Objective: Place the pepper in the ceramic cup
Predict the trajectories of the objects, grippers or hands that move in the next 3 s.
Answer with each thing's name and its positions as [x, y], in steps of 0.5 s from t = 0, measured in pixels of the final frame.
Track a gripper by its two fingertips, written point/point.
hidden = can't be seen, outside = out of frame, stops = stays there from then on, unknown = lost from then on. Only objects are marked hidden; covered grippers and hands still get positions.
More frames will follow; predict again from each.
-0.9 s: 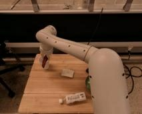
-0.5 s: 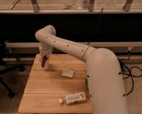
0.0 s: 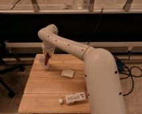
red pepper: [47, 59] [48, 57] [49, 55] [48, 53] [46, 55] [45, 59] [44, 61]
robot's right gripper: [49, 58]/[48, 57] [51, 56]/[50, 55] [51, 54]/[50, 53] [51, 52]/[49, 51] [53, 54]/[43, 49] [54, 55]/[41, 48] [53, 54]/[42, 49]

